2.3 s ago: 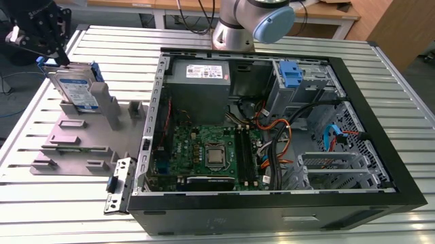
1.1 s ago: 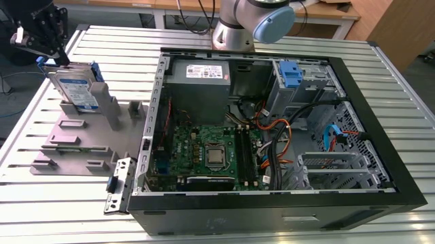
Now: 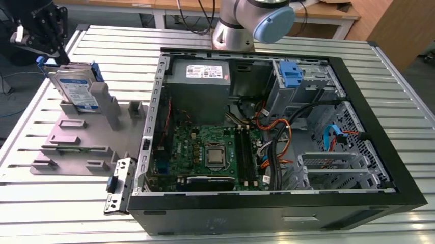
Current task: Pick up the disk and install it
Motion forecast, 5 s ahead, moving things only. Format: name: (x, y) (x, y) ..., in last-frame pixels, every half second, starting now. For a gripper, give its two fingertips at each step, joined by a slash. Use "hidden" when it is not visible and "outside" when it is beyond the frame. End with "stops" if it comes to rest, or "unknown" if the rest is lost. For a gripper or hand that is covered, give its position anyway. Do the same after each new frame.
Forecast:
gripper: (66, 64)/(66, 64) (66, 63)/(66, 64) (67, 63)/(67, 63) (67, 63)/(67, 63) (67, 63)/(67, 63) (69, 60)/(65, 65) (74, 45)/(54, 71) stops

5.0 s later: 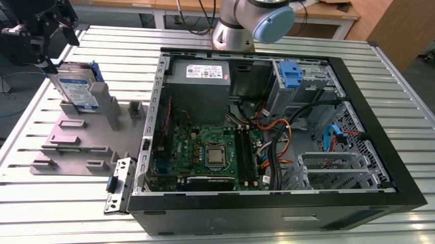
gripper: (76, 47)/(56, 73) (77, 50)/(58, 76) (78, 53)/(59, 79) (79, 55)/(61, 81) (79, 56)/(62, 82) (79, 56)/(62, 82) (79, 59)/(63, 82) (78, 62)/(66, 81) stops

